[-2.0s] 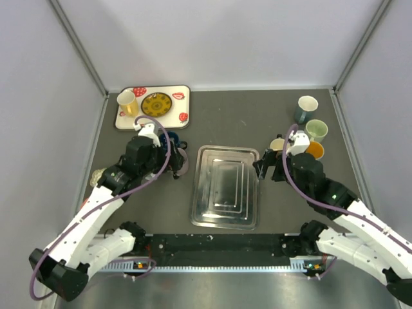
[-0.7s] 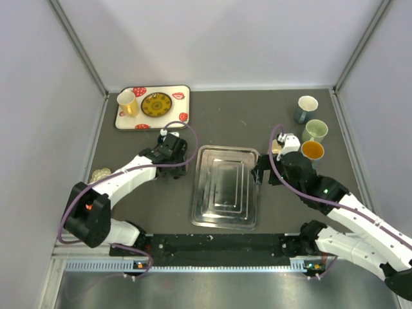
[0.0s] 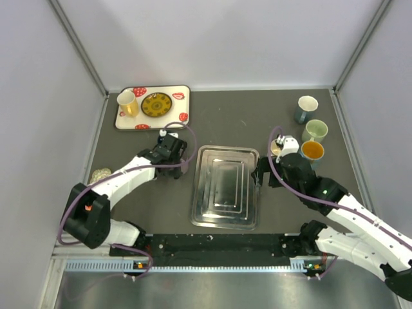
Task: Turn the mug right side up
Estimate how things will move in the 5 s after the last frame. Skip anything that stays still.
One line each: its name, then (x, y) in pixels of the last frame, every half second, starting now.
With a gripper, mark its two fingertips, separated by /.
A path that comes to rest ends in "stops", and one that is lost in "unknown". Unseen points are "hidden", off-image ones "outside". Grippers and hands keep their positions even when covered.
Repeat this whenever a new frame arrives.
mauve mug with black handle: (179, 161) (197, 156) (218, 143) (226, 144) (227, 145) (222, 143) (218, 142) stops
robot's left gripper: (175, 174)/(177, 174) (193, 171)/(196, 172) (215, 161)/(216, 160) (221, 161)/(221, 161) (222, 164)/(222, 164) (220, 161)/(220, 161) (216, 161)/(217, 161) (216, 164)/(217, 164) (216, 163)/(217, 163) (216, 161)/(217, 161) (218, 164)/(219, 165)
robot's right gripper: (253, 173)/(274, 170) (244, 177)/(258, 173) (237, 180)/(242, 175) (225, 174)/(230, 171) (223, 165)/(226, 163) (222, 160)/(222, 160) (219, 161)/(220, 161) (221, 160)/(224, 160) (218, 159)/(220, 160) (218, 156)/(218, 156) (222, 159)/(222, 159)

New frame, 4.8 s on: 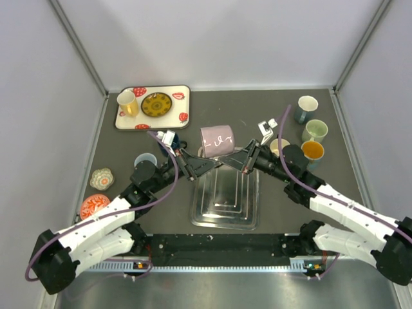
mauve mug with black handle: (218, 142) (219, 147) (237, 144) (244, 158) stops
robot's left gripper: (218, 162)/(218, 162) (219, 169)/(220, 169) (202, 168)/(205, 168) (190, 178)/(194, 177) (190, 182)/(193, 181) (189, 183)/(194, 182) (187, 184)/(193, 183) (170, 178)/(187, 171) stops
robot's right gripper: (220, 158)/(220, 158) (224, 162)/(224, 162) (244, 159)/(245, 159) (255, 166)/(256, 166) (251, 165)/(252, 165) (252, 162)/(253, 161) (248, 158)/(259, 155) (290, 155)/(307, 162) (290, 165)/(301, 175) (295, 159)/(305, 170) (298, 157)/(305, 165)

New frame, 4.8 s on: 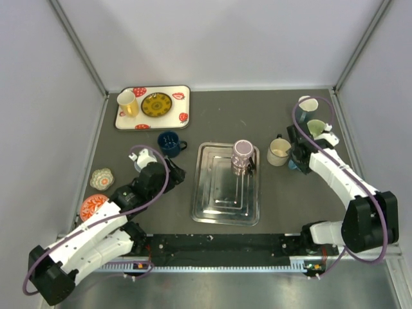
blue butterfly mug with orange interior: (305, 157) (306, 159) (307, 160) (304, 159) (293, 156) (272, 152) (245, 148) (237, 145) (235, 143) (232, 144) (214, 145)
robot's left gripper: (170, 181)/(184, 172) (173, 181)/(186, 173) (176, 183)/(189, 175) (178, 182)/(190, 176) (189, 176)/(201, 173) (224, 180)/(227, 182) (243, 173)/(246, 175) (240, 163)/(241, 164) (238, 159)/(239, 160) (234, 163)/(235, 163) (203, 154)/(206, 155)
robot's right gripper: (297, 156)/(306, 167) (300, 159)/(305, 164) (303, 162)/(308, 166) (302, 165)/(305, 166) (303, 168)/(307, 170) (270, 159)/(272, 159) (248, 158)/(250, 159) (242, 156)/(243, 156) (240, 159)/(241, 159) (239, 164)/(242, 164) (248, 160)/(263, 158)

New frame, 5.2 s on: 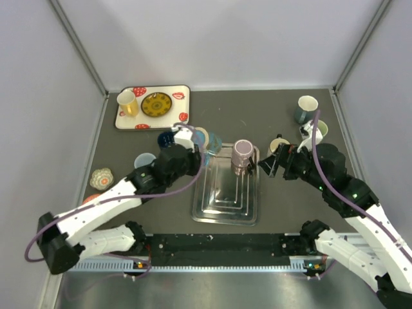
blue butterfly mug with orange interior: (206, 144) (213, 158) (221, 156) (222, 153) stops
robot's left gripper: (199, 159)/(203, 160) (205, 167)/(209, 168) (213, 161)/(217, 162) (215, 158)/(219, 159) (208, 154)/(220, 157) (183, 156)/(206, 158) (180, 167)/(202, 169) (183, 169)/(204, 172) (185, 170)/(206, 172) stops
robot's right gripper: (259, 162)/(279, 162) (264, 168)/(286, 168) (265, 171)/(286, 171) (264, 173)/(286, 173) (271, 169)/(294, 170) (300, 150)/(323, 159) (306, 141)/(318, 147) (302, 141)/(314, 145) (308, 139)/(317, 142) (311, 141)/(314, 141) (311, 141)/(313, 142)

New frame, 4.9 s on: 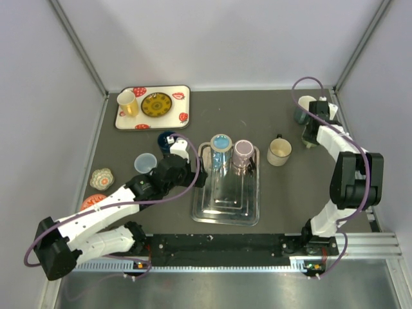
light green mug: (313, 135) (313, 147) (314, 147) (314, 147) (314, 147) (315, 147) (309, 140) (267, 134) (243, 145) (234, 142) (234, 140)
robot's left gripper: (186, 171)/(206, 174) (188, 172)/(208, 175) (189, 175)/(208, 178) (189, 175)/(208, 178) (189, 175)/(209, 179) (189, 176)/(209, 179) (189, 172)/(209, 175) (221, 162)/(228, 166) (235, 165)/(238, 168) (241, 162)/(242, 164) (241, 158)/(241, 158)
robot's right gripper: (311, 140)/(313, 141) (313, 153)/(315, 153) (309, 155)/(315, 158) (310, 158)/(312, 159) (309, 155)/(314, 157) (311, 156)/(313, 157) (312, 147)/(314, 148) (273, 151)/(273, 151) (253, 158)/(253, 158) (243, 156)/(243, 156) (242, 156)/(242, 156)

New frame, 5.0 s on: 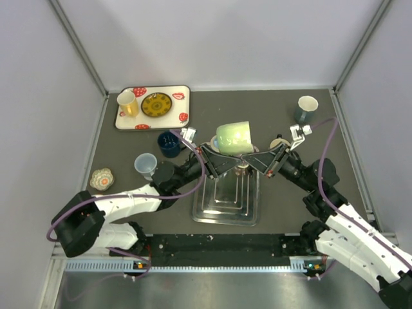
light green mug: (234, 140) (232, 141) (224, 145) (215, 160) (206, 175) (209, 178) stops
robot's left gripper: (241, 158)/(241, 158) (241, 159)/(241, 160) (224, 160)/(225, 161) (191, 180)/(193, 180) (191, 190)/(194, 191) (203, 191)/(205, 192) (202, 192)/(205, 193) (194, 184)/(206, 187) (185, 179)/(206, 183) stops
robot's right gripper: (242, 156)/(242, 155) (241, 158)/(242, 157) (241, 164)/(247, 160) (264, 163)/(278, 163) (265, 170)/(279, 170) (265, 172)/(279, 172) (266, 171)/(281, 172) (288, 150)/(307, 154) (293, 116)/(308, 120) (298, 117)/(311, 120) (297, 108)/(310, 110)

